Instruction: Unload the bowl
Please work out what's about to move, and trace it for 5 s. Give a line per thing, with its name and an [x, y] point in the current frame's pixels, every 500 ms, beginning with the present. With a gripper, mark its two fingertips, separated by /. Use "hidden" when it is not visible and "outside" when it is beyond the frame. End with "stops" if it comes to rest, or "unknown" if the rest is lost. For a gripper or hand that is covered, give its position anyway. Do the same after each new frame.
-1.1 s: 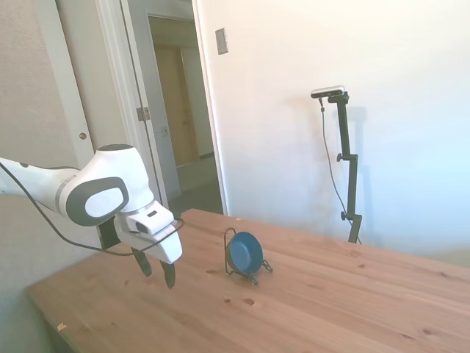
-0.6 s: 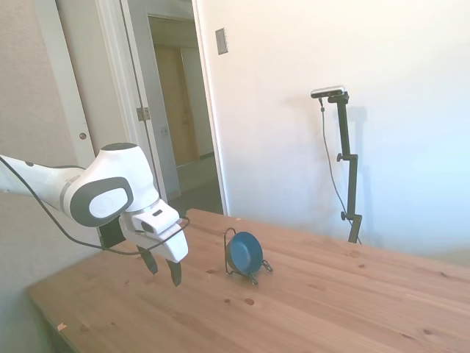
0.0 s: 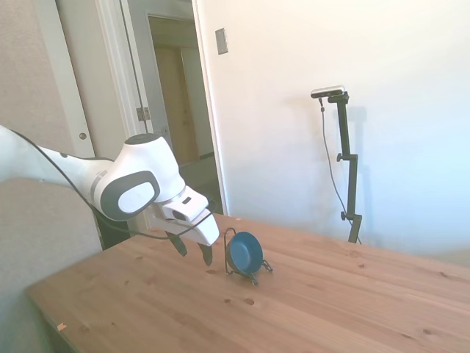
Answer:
gripper: [209, 262]/[187, 252] [229, 252]/[206, 243] [241, 249]/[218, 241] [240, 247]/[216, 239] [237, 247]/[213, 239] [234, 247]/[210, 238] [237, 247]/[213, 238] [238, 247]/[213, 239] [240, 249]/[215, 239] [238, 249]/[214, 239] [234, 248]/[216, 240]

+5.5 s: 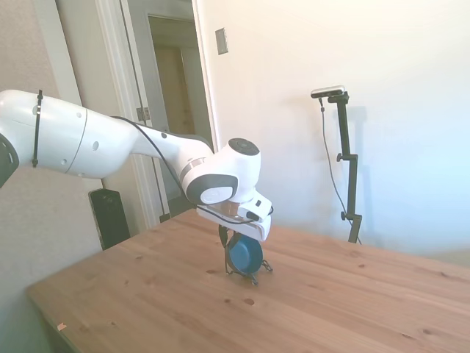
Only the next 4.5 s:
blue bowl: [245, 254] [246, 251] [247, 248] [222, 254] [188, 277] [195, 298] [201, 297] stops
gripper: [233, 248]/[224, 244] [230, 244]/[230, 244] [231, 240]/[231, 240] [204, 244]/[204, 244] [168, 268]/[168, 268] [178, 294]/[178, 294] [182, 290]/[182, 290] [183, 293]/[181, 292] [193, 281]/[175, 276] [194, 259]/[172, 251]

